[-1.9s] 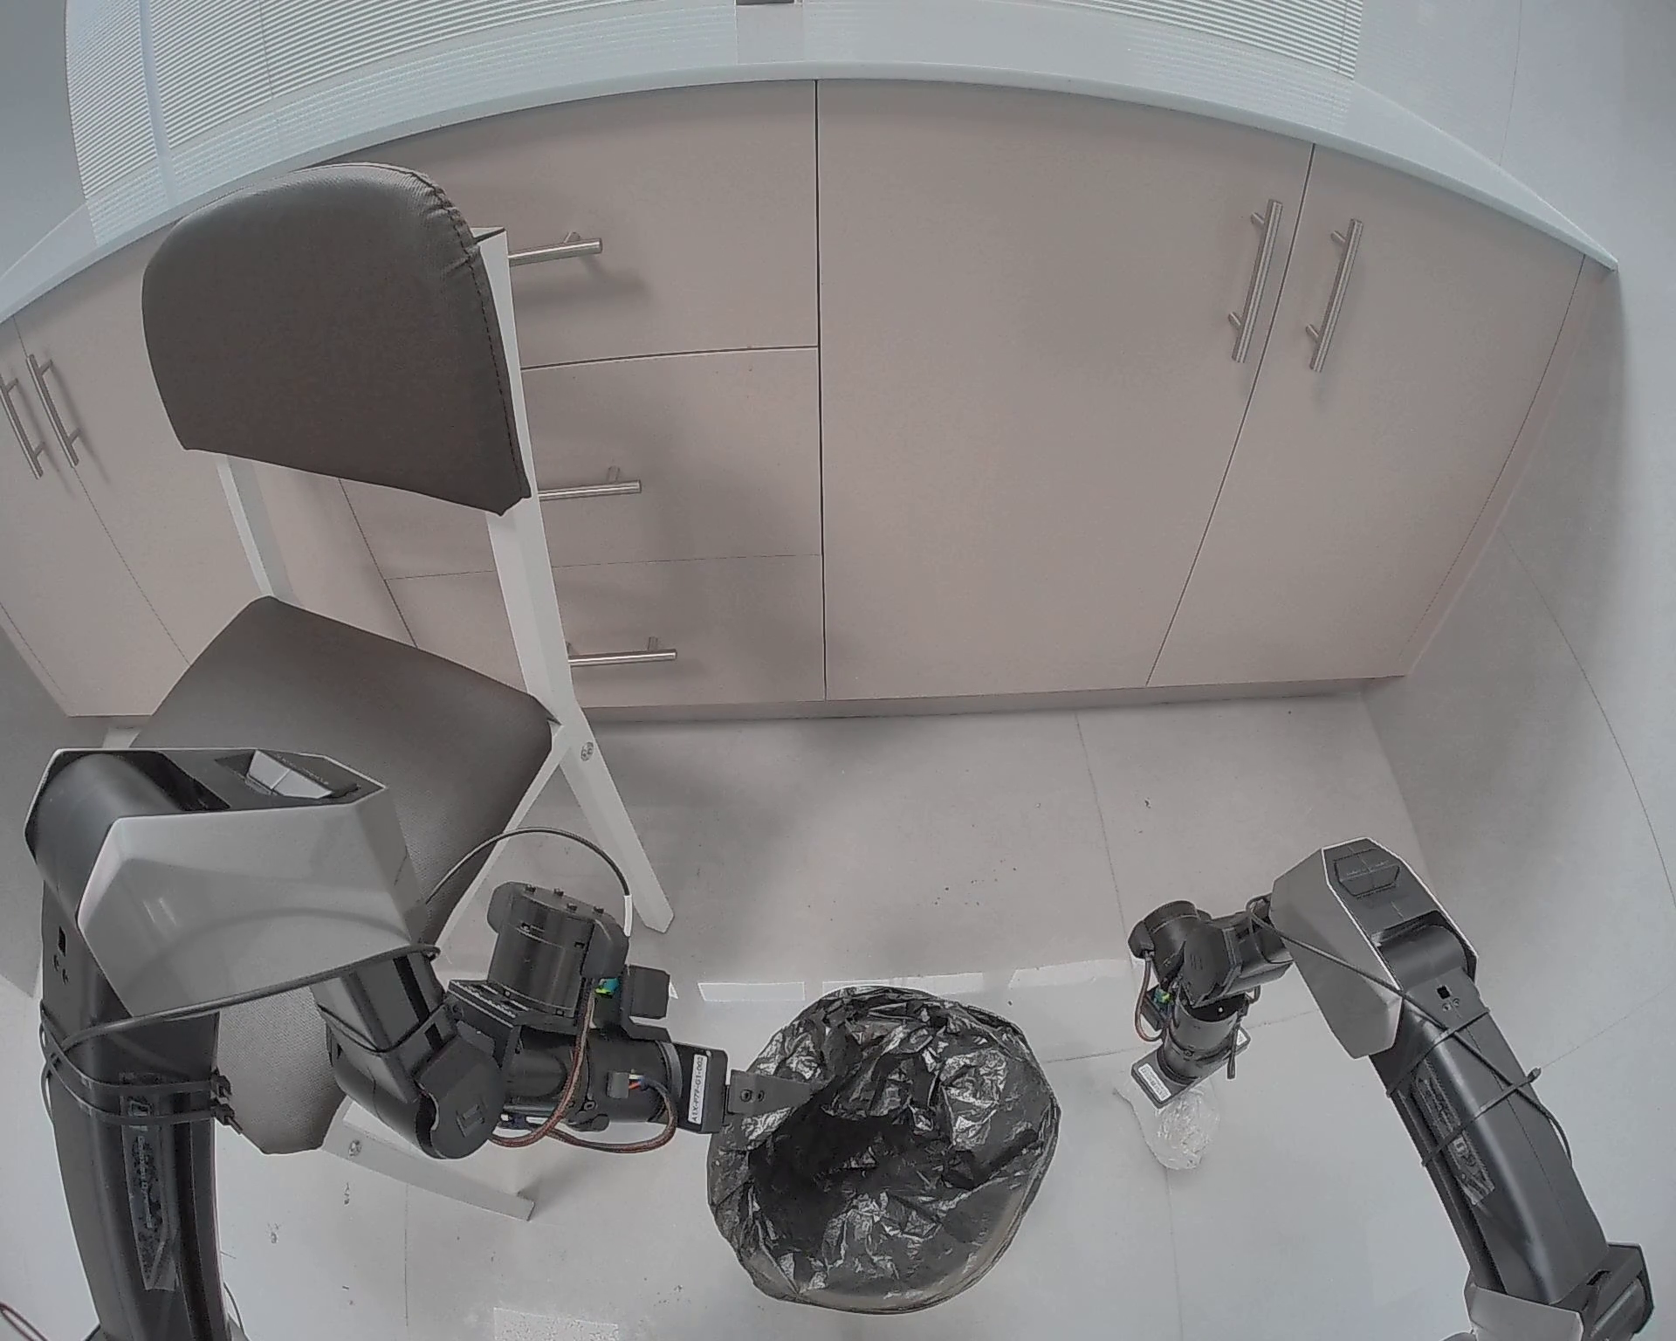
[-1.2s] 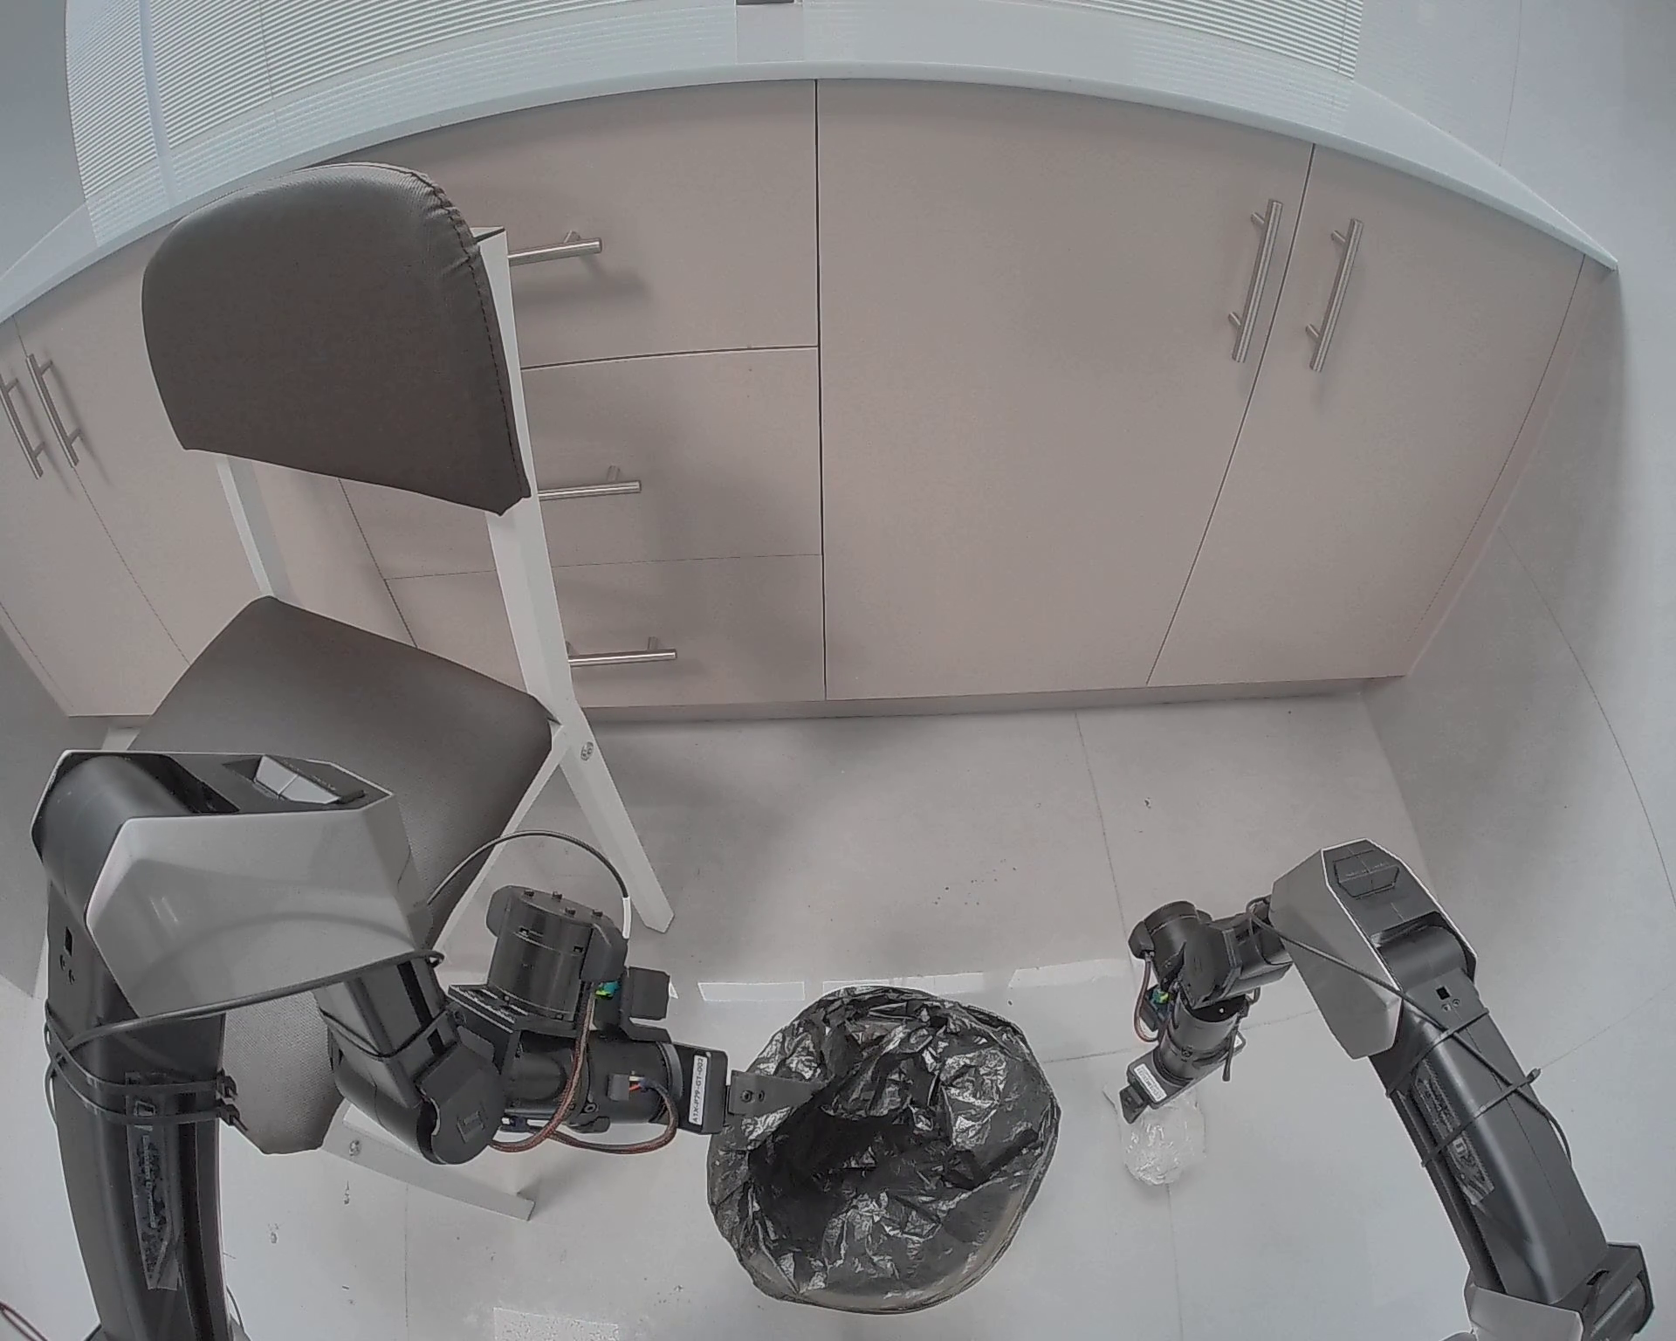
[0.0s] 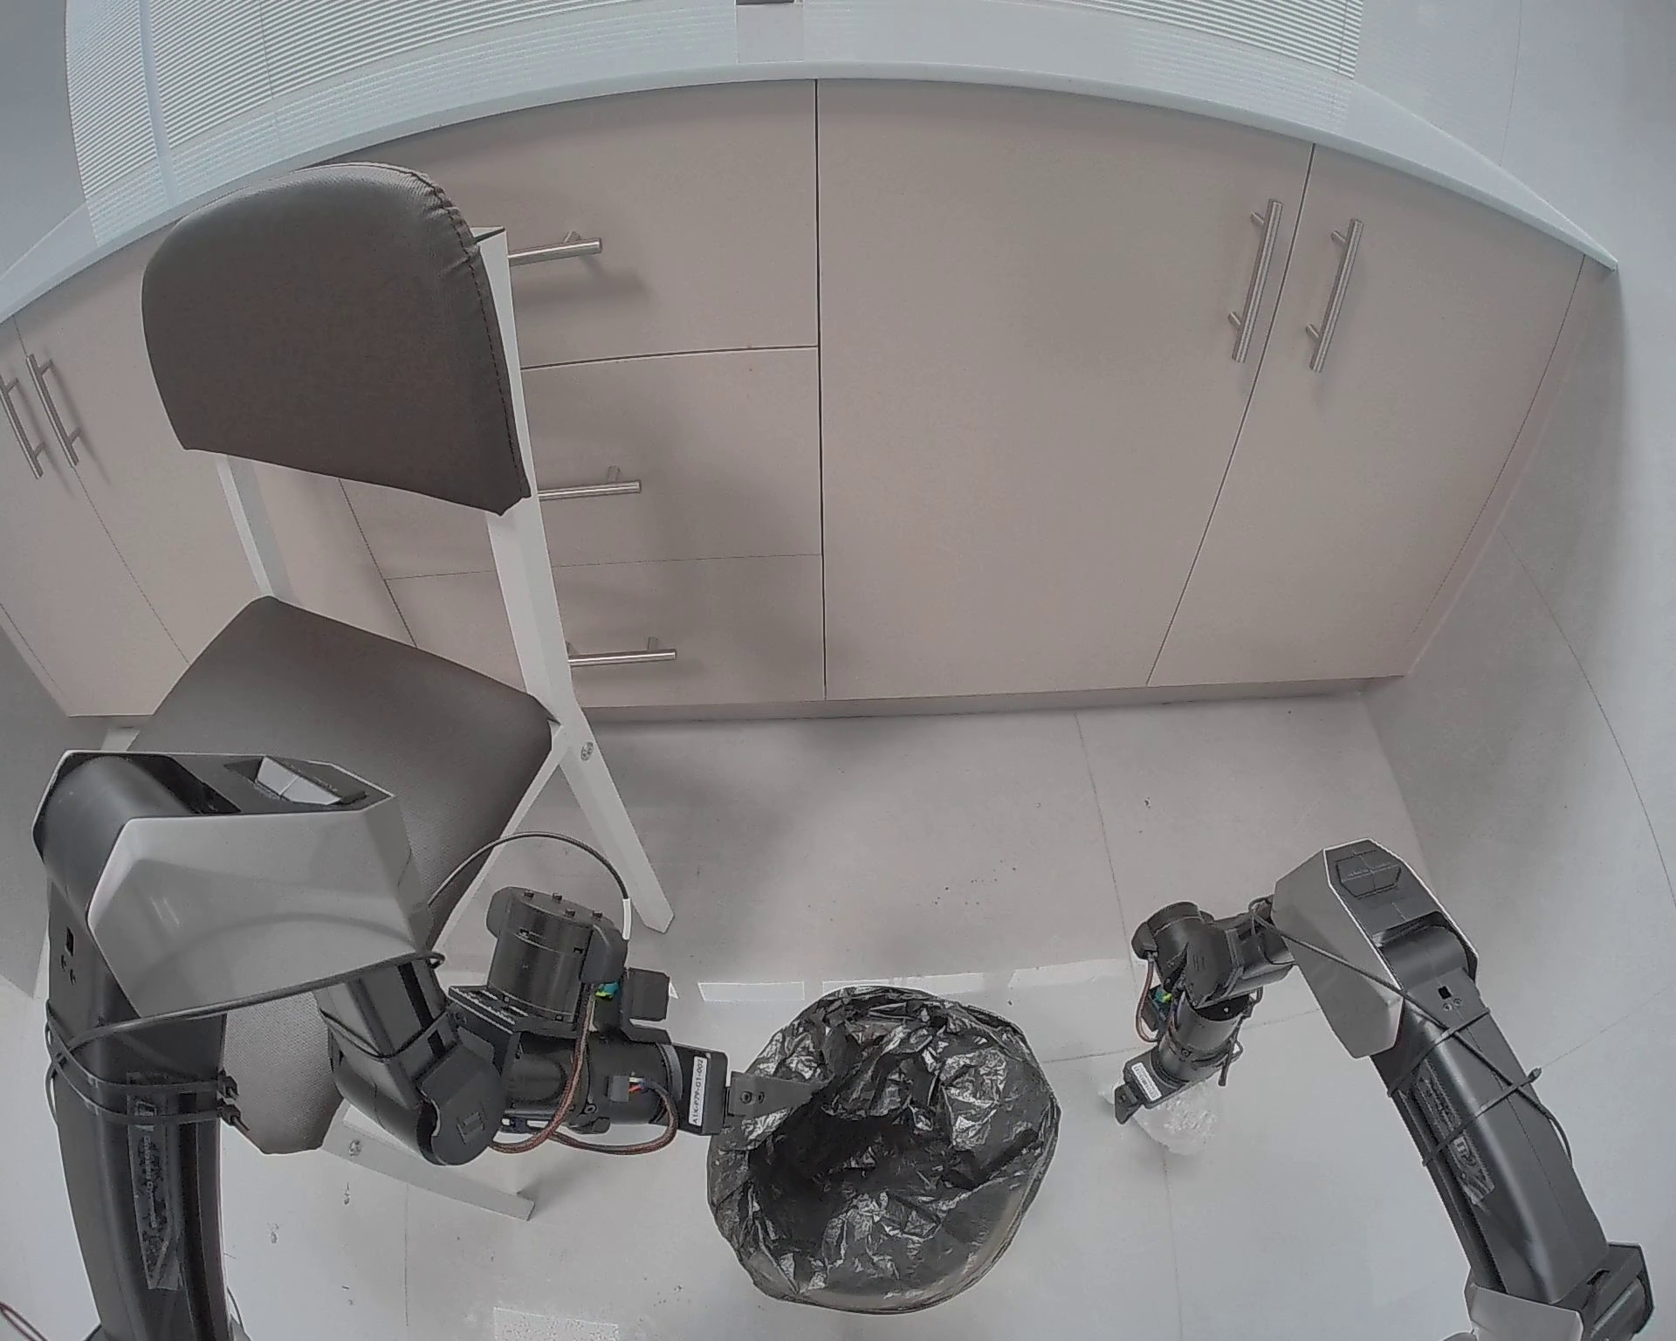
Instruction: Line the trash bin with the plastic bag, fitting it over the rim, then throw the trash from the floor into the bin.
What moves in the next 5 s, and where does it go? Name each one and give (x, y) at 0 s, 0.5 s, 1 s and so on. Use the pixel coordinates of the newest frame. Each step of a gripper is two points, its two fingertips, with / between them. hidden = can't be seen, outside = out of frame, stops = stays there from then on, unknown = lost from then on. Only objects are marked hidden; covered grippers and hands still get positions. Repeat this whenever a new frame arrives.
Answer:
crumpled white paper: (1173, 1110) (1163, 1123) (1164, 1118) (1161, 1125) (1158, 1143) (1157, 1096) (1133, 988) (1073, 904) (957, 939) (894, 1056) (883, 1097)
robot's left gripper: (704, 1070)/(805, 1090) (705, 1070)/(806, 1091) (705, 1070)/(806, 1092) (705, 1070)/(806, 1091) (705, 1070)/(806, 1091) (707, 1065)/(807, 1091) (704, 1073)/(804, 1099) (703, 1066)/(802, 1092) (685, 1051)/(783, 1068) (678, 1038)/(775, 1052) (678, 1038)/(775, 1053)
robot's right gripper: (1126, 1114)/(1204, 1071) (1140, 1119)/(1218, 1072) (1143, 1122)/(1216, 1077) (1179, 1109)/(1187, 1104) (1181, 1125)/(1188, 1120) (1176, 1092)/(1184, 1087) (1170, 981)/(1179, 975) (1115, 881)/(1123, 872) (1012, 929)/(1020, 918) (933, 1041)/(939, 1030) (913, 1086)/(919, 1075)

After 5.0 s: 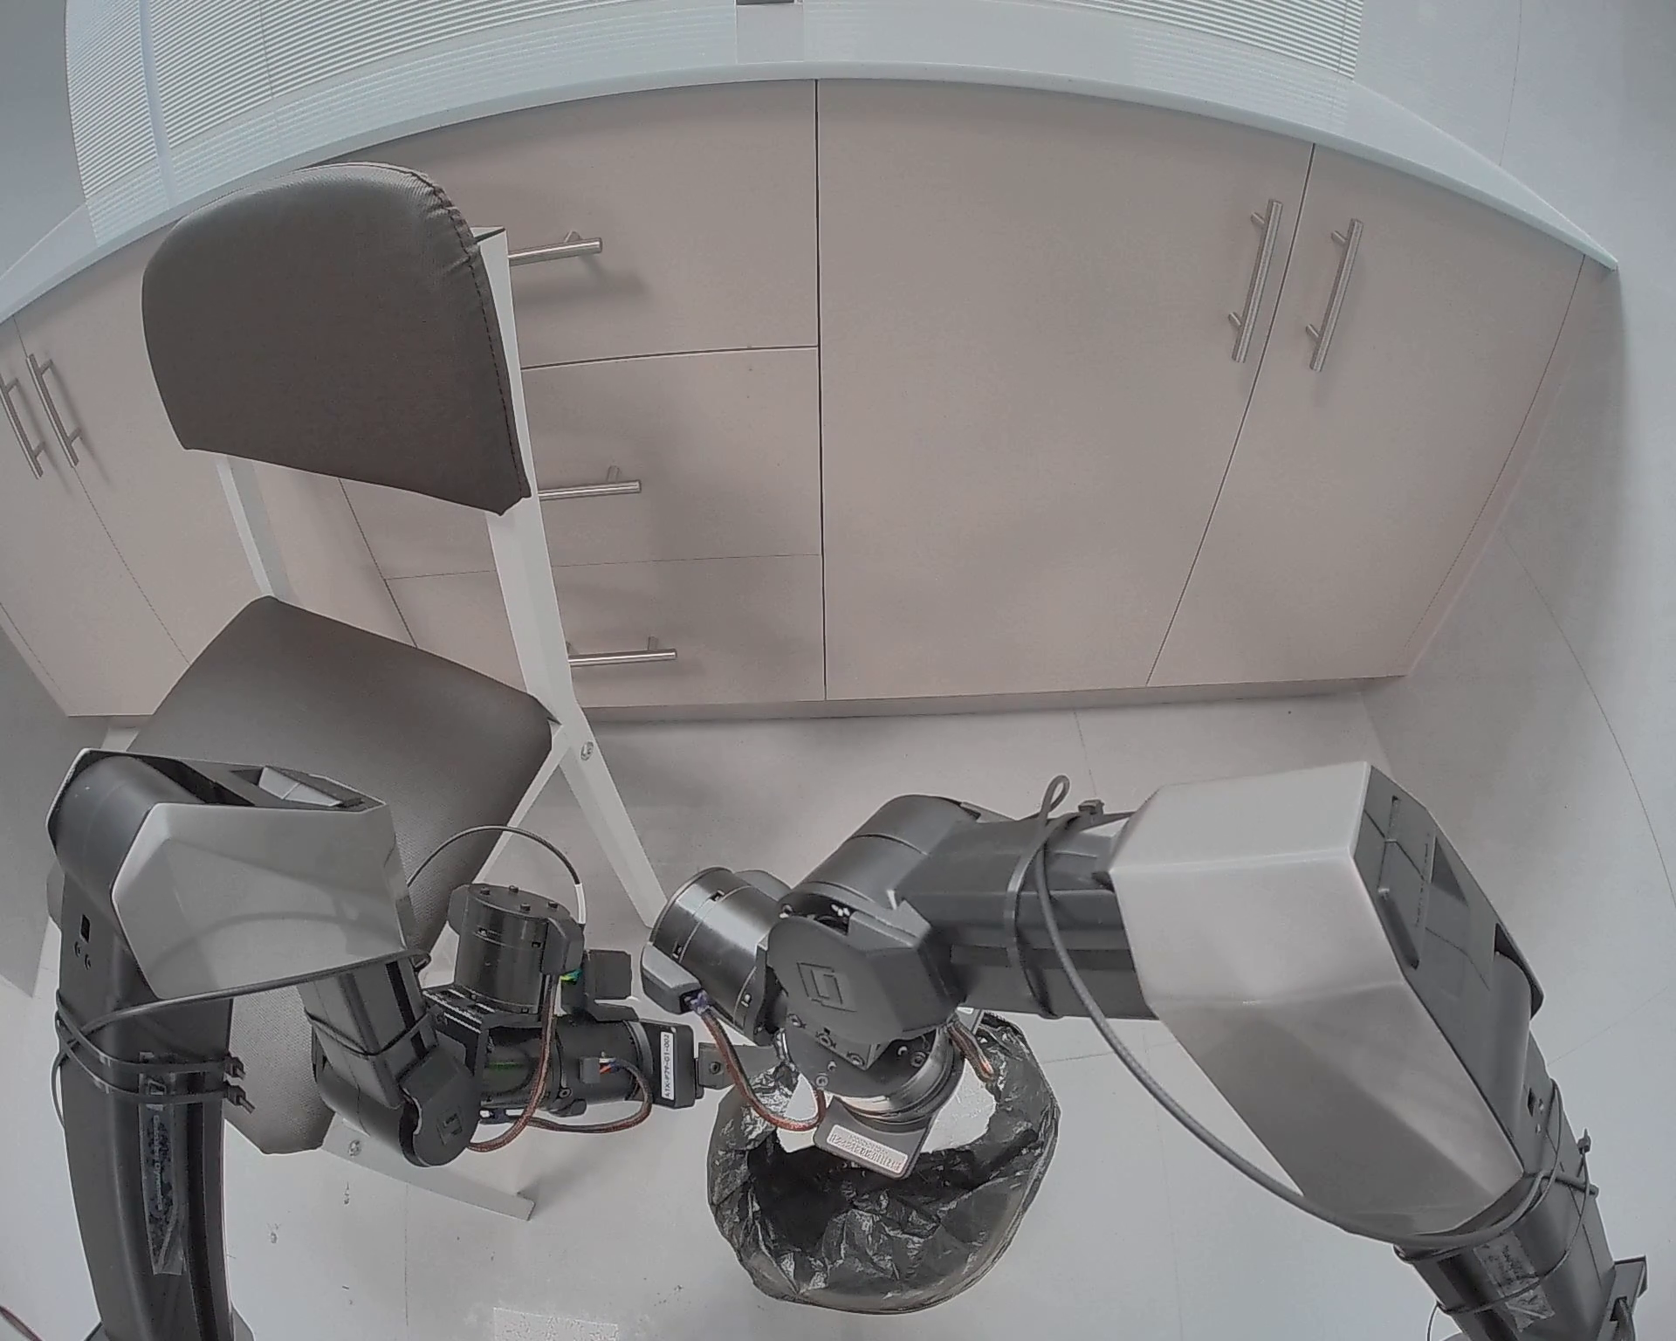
crumpled white paper: (883, 1100) (863, 1164) stops
robot's left gripper: (678, 1039)/(775, 1053) (678, 1040)/(775, 1054) (677, 1041)/(774, 1055) (677, 1041)/(774, 1047) (641, 948)/(742, 949) (383, 836)/(477, 840) (86, 1022)/(137, 1139) (74, 1124)/(191, 1217) (46, 1111)/(172, 1170) (78, 1121)/(205, 1196) (83, 1124)/(206, 1197)
robot's right gripper: (913, 1087)/(919, 1076) (875, 1158)/(938, 1021) (890, 1140)/(955, 1004) (910, 1073)/(983, 928) (1238, 795)/(1333, 646) (1548, 687)/(1628, 555) outside outside stops

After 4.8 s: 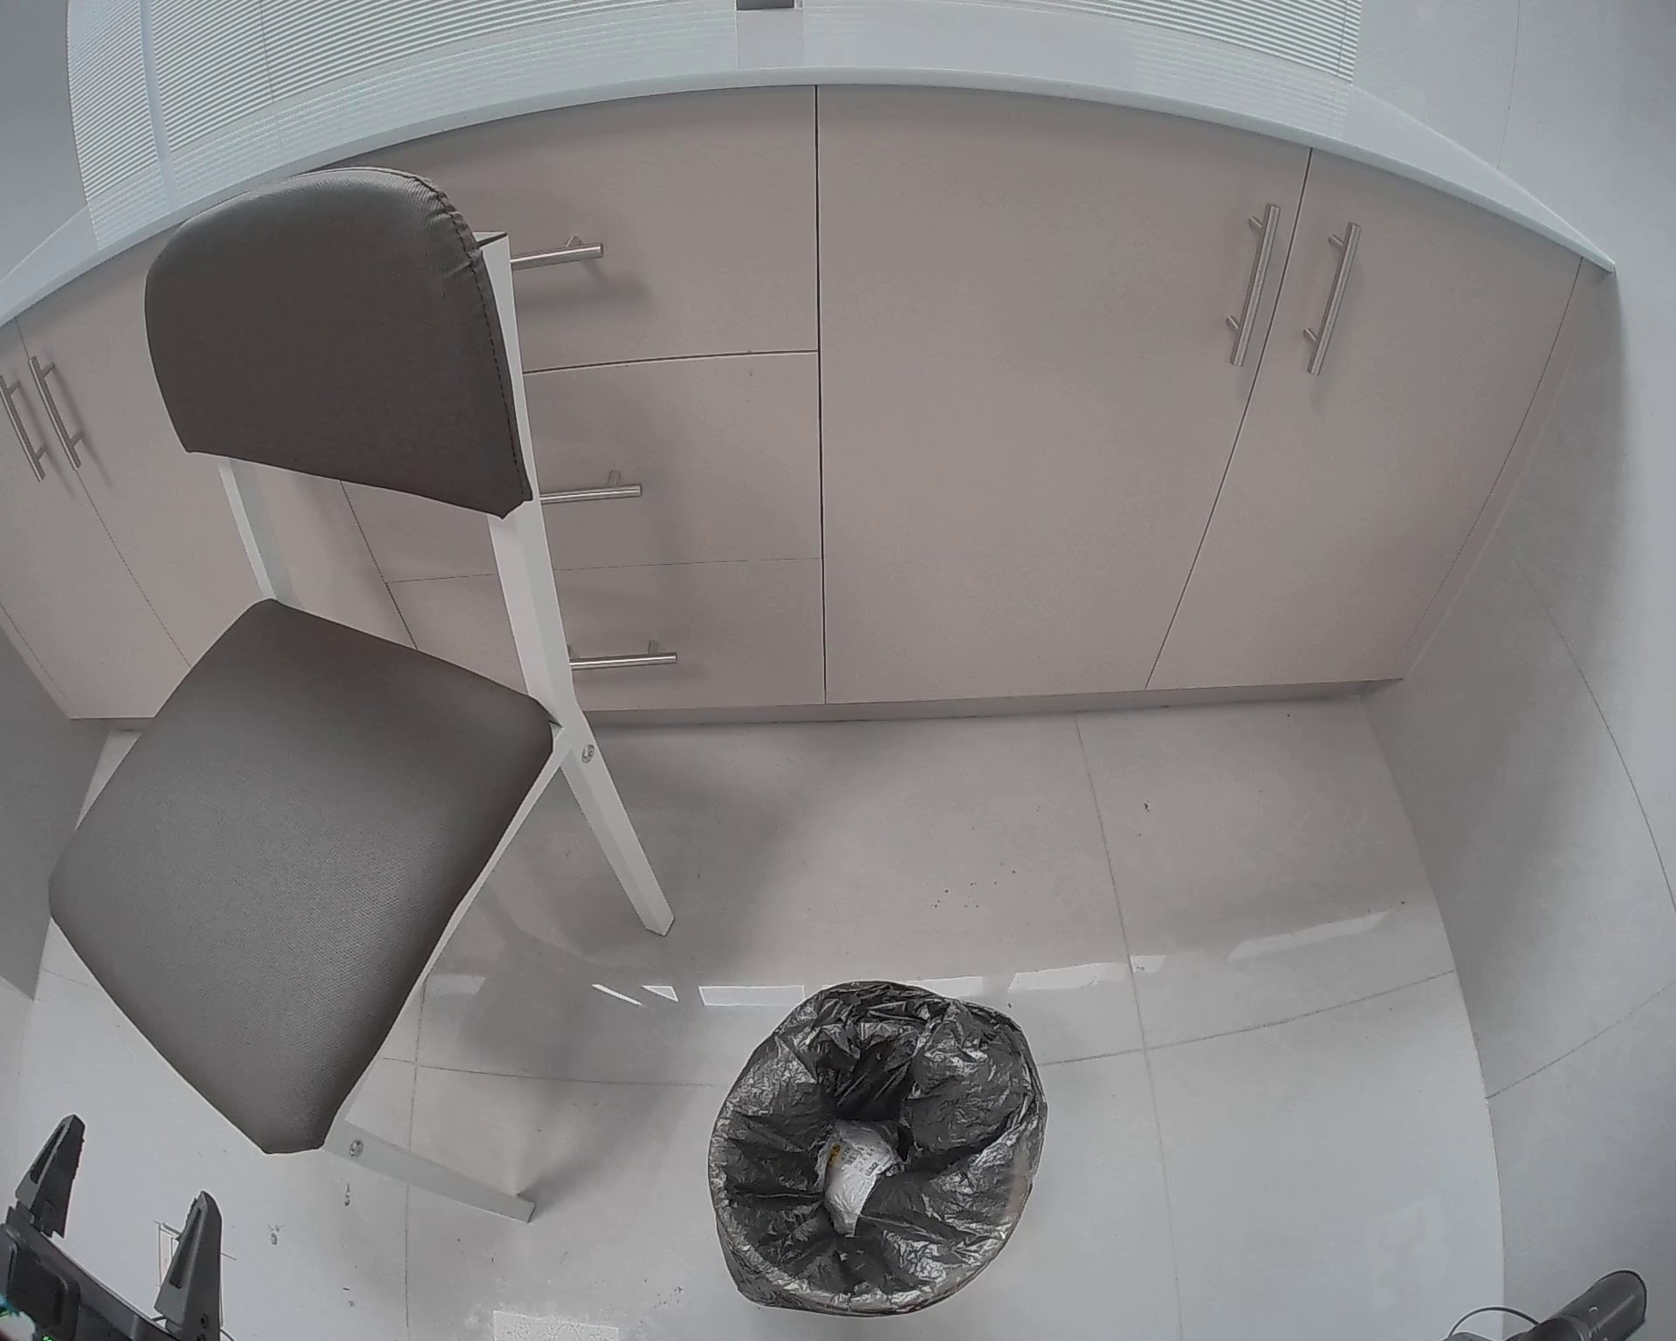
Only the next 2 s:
robot's right gripper: outside outside outside outside (1571, 1133)/(1658, 1074)

